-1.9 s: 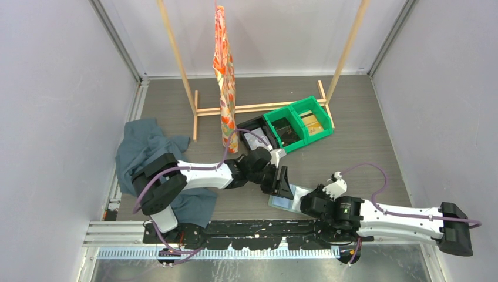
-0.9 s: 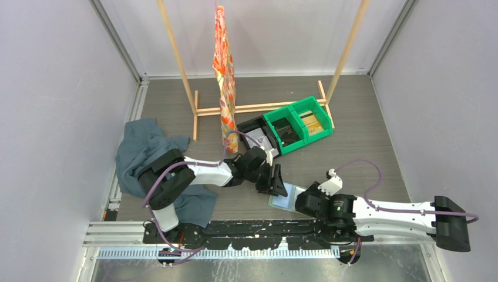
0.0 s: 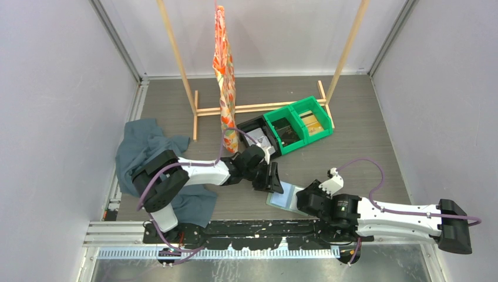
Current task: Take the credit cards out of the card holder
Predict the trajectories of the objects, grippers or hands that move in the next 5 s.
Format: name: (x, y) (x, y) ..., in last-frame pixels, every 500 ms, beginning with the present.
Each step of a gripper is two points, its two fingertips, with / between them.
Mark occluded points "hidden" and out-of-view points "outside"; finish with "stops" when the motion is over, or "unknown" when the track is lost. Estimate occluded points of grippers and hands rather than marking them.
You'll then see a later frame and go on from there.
robot's right gripper: (298, 194)/(301, 196) (298, 194)/(301, 196) (298, 194)/(301, 196) (297, 194)/(301, 196) (292, 193)/(295, 195) (292, 192)/(296, 194) (297, 192)/(300, 194) (293, 194)/(297, 197) (293, 194)/(297, 197) (305, 193)/(309, 196) (296, 184)/(306, 188)

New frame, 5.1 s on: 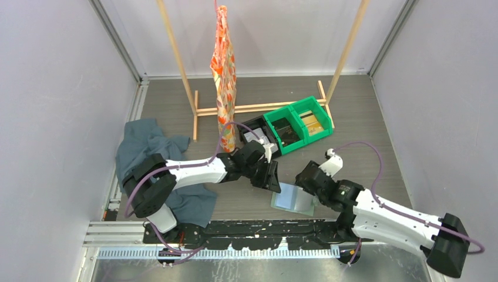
robot's left gripper: (273, 190)/(280, 191) (273, 191)/(280, 192) (276, 196)/(283, 196) (286, 193)/(292, 194) (301, 194)/(306, 195) (305, 202)/(311, 203) (283, 193)/(285, 193) (279, 197)/(280, 197) stops
robot's right gripper: (297, 177)/(307, 182) (298, 187)/(302, 190) (299, 194)/(301, 195) (300, 195)/(302, 197) (312, 185)/(319, 190) (323, 184)/(330, 190) (304, 189)/(306, 190) (294, 190)/(296, 192) (292, 187)/(293, 188) stops

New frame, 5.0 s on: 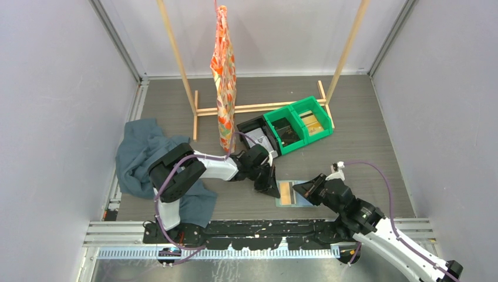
pale green and blue card holder: (296, 193) (295, 193) (295, 193) (296, 193) (298, 193) (298, 193) (298, 193) (298, 193) (298, 193) (295, 192) (287, 190)
gold credit card with black stripe: (286, 193) (285, 192) (285, 192) (286, 192) (288, 192) (288, 192) (288, 192) (288, 192) (287, 192) (285, 191) (276, 190)
robot's left gripper: (279, 195)/(279, 195) (269, 189)/(275, 189) (273, 190)/(279, 190) (278, 193)/(283, 192) (280, 193)/(284, 192) (280, 193)/(284, 192) (280, 193)/(283, 192) (280, 192)/(283, 192) (280, 192)/(283, 192) (278, 191)/(281, 191) (270, 192)/(274, 192)
robot's right gripper: (294, 188)/(294, 188) (296, 194)/(296, 194) (296, 194)/(297, 196) (293, 192)/(295, 194) (293, 188)/(295, 191) (297, 191)/(300, 194) (305, 191)/(309, 195) (309, 191)/(313, 196) (320, 189)/(326, 194) (315, 189)/(321, 196) (303, 186)/(308, 191)

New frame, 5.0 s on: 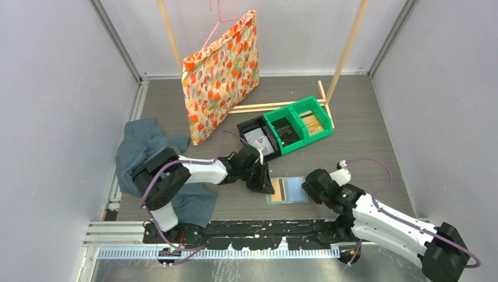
pale green and blue card holder: (286, 190) (281, 191) (281, 191) (283, 191) (285, 191) (286, 191) (288, 191) (287, 189) (273, 192) stops
gold credit card with black stripe: (276, 190) (272, 189) (272, 189) (274, 188) (275, 187) (277, 187) (279, 187) (277, 188) (264, 190) stops
robot's left gripper: (270, 192)/(274, 192) (264, 188)/(269, 188) (264, 188)/(267, 188) (267, 188)/(268, 188) (269, 187)/(269, 187) (270, 186)/(271, 186) (272, 186)/(272, 186) (268, 191)/(268, 191) (256, 192)/(256, 192) (249, 190)/(251, 190) (256, 188)/(258, 188)
robot's right gripper: (303, 186)/(308, 191) (299, 190)/(305, 197) (295, 184)/(302, 189) (279, 187)/(285, 190) (280, 188)/(285, 192) (284, 187)/(287, 190) (285, 188)/(288, 191) (284, 188)/(287, 191) (268, 190)/(271, 192) stops

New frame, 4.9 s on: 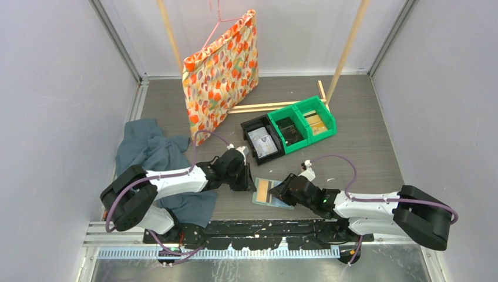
gold credit card with black stripe: (265, 191) (265, 191) (265, 191) (265, 191) (267, 191) (268, 191) (270, 191) (272, 190) (277, 190) (281, 192) (285, 193)
robot's left gripper: (254, 189)/(256, 189) (261, 190)/(262, 190) (266, 191)/(266, 191) (260, 190)/(260, 190) stops
robot's right gripper: (270, 191)/(273, 193) (270, 191)/(273, 193) (272, 190)/(274, 193) (274, 190)/(276, 192) (274, 190)/(277, 192) (274, 189)/(276, 192) (277, 190)/(277, 191) (280, 190)/(280, 190) (283, 189)/(283, 189) (289, 192)/(289, 193) (294, 194)/(294, 194)

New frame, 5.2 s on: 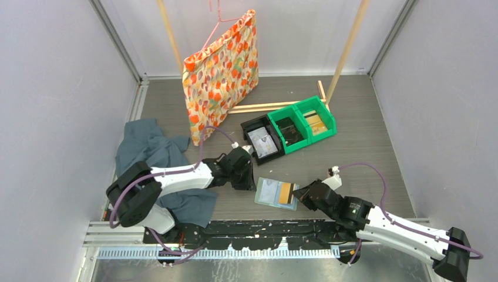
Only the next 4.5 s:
gold credit card with black stripe: (286, 193) (283, 191) (276, 188) stops
robot's left gripper: (253, 189)/(256, 189) (252, 185)/(263, 185) (261, 191)/(271, 190) (266, 190)/(274, 188) (266, 190)/(267, 189) stops
robot's right gripper: (294, 193)/(294, 194) (289, 190)/(289, 190) (282, 187)/(282, 187) (277, 185)/(277, 185) (275, 184)/(275, 184) (278, 187)/(278, 187) (275, 189)/(275, 189) (274, 184)/(279, 189) (277, 185)/(284, 191) (274, 185)/(278, 188)

